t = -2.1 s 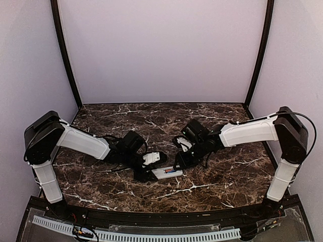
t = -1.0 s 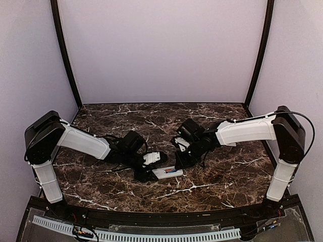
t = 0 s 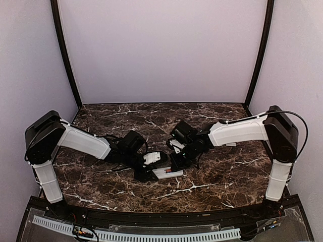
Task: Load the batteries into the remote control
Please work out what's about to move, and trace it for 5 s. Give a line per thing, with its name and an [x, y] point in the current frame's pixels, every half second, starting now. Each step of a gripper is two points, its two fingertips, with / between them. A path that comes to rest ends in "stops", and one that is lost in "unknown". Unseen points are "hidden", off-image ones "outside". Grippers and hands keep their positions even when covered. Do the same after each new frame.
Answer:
small white battery cover: [231, 144] [231, 144] [231, 144] [231, 144] [231, 144] [231, 144] [224, 139] [199, 125] [171, 119] [166, 115] [164, 117]
robot's left gripper: [156, 171]/[157, 180] [157, 170]/[158, 180] [157, 169]/[158, 181] [155, 168]/[157, 182] [156, 163]/[157, 179] [155, 164]/[157, 179] [156, 163]/[157, 178] [155, 132]/[160, 152] [162, 114]/[170, 137] [165, 114]/[172, 130] [165, 114]/[170, 124]
robot's right gripper: [172, 170]/[174, 169] [173, 167]/[176, 166] [202, 137]/[210, 137] [224, 139]/[230, 139] [224, 142]/[227, 142] [225, 142]/[226, 142] [224, 141]/[224, 141] [195, 123]/[195, 123] [170, 118]/[170, 118] [166, 113]/[166, 113] [165, 116]/[165, 116]

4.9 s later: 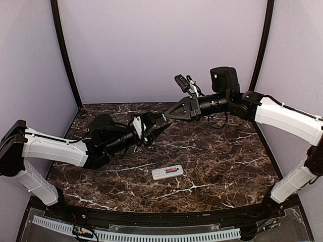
small white battery cover: [164, 117] [163, 118] [163, 117] [162, 118] [162, 119] [162, 119] [162, 119] [177, 129] [181, 148] [187, 156] [191, 155]
robot's left gripper: [165, 114]/[170, 124] [165, 116]/[169, 123] [162, 117]/[165, 122] [161, 119]/[165, 124] [161, 118]/[165, 123] [161, 119]/[165, 124] [160, 116]/[169, 127] [159, 128]/[167, 144] [154, 160]/[159, 177] [155, 164]/[158, 181] [154, 164]/[157, 181]
robot's right gripper: [165, 116]/[165, 116] [164, 117]/[166, 118] [163, 125]/[169, 124] [161, 119]/[166, 117] [157, 118]/[160, 117] [158, 119]/[160, 118] [160, 117]/[162, 117] [179, 123]/[180, 123] [183, 145]/[184, 145] [191, 150]/[191, 151] [195, 150]/[196, 151]

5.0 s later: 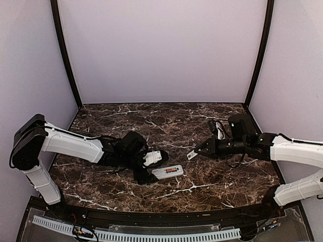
white remote control: [168, 172] [168, 172] [168, 172] [168, 172] [168, 174] [172, 177] [175, 178] stops
small white battery cover: [192, 155] [190, 156] [179, 157] [176, 155] [180, 160] [179, 166] [178, 172] [177, 174] stops
blue battery: [172, 172] [172, 172] [172, 172] [172, 172] [173, 173] [175, 176] [178, 178] stops
robot's left gripper: [154, 164]/[157, 181] [152, 162]/[158, 178] [148, 162]/[153, 178] [151, 167]/[155, 182] [157, 170]/[159, 180] [161, 177]/[164, 186] [163, 178]/[166, 188] stops
robot's right gripper: [195, 150]/[196, 151] [194, 151]/[194, 152] [182, 157]/[183, 157] [179, 151]/[180, 151] [182, 155]/[182, 155] [184, 164]/[185, 164] [179, 168]/[179, 169] [180, 170]/[180, 171] stops

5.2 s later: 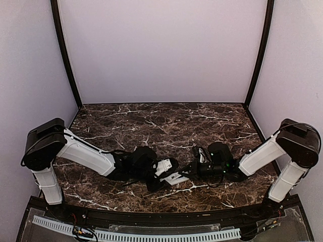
robot's left gripper: [166, 176]/[170, 186] [174, 171]/[178, 180] [176, 174]/[178, 180] stops
robot's right gripper: [179, 173]/[180, 173] [179, 173]/[180, 174] [179, 174]/[180, 174] [179, 174]/[180, 175] [181, 171]/[185, 173] [183, 169]/[185, 170] [183, 171]/[184, 171] [183, 172]/[183, 172] [182, 171]/[183, 172] [182, 172]/[184, 173] [183, 175]/[185, 175]

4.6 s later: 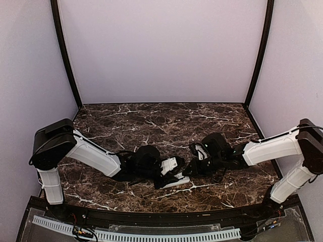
robot's right gripper: [183, 174]/[185, 174] [183, 175]/[185, 175] [183, 175]/[184, 175] [184, 173]/[184, 173] [183, 174]/[183, 174] [181, 175]/[183, 175] [183, 178]/[187, 179] [185, 179]/[186, 179] [185, 178]/[186, 178] [184, 165]/[189, 159] [183, 164]/[187, 155]

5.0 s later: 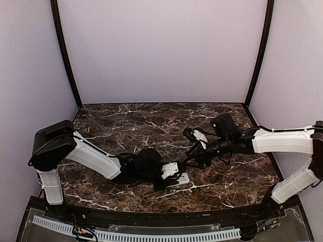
robot's left gripper: [176, 176]/[177, 182] [175, 176]/[177, 183] [175, 176]/[176, 183] [175, 176]/[176, 183] [175, 176]/[176, 182] [175, 176]/[176, 182] [175, 177]/[176, 182] [171, 176]/[173, 184] [163, 176]/[167, 188] [160, 180]/[164, 191] [160, 182]/[164, 192]
robot's right gripper: [183, 164]/[187, 155] [183, 161]/[188, 154] [184, 166]/[190, 167] [184, 178]/[190, 182] [183, 181]/[187, 184] [181, 178]/[183, 180] [181, 178]/[182, 179] [181, 176]/[181, 177] stops

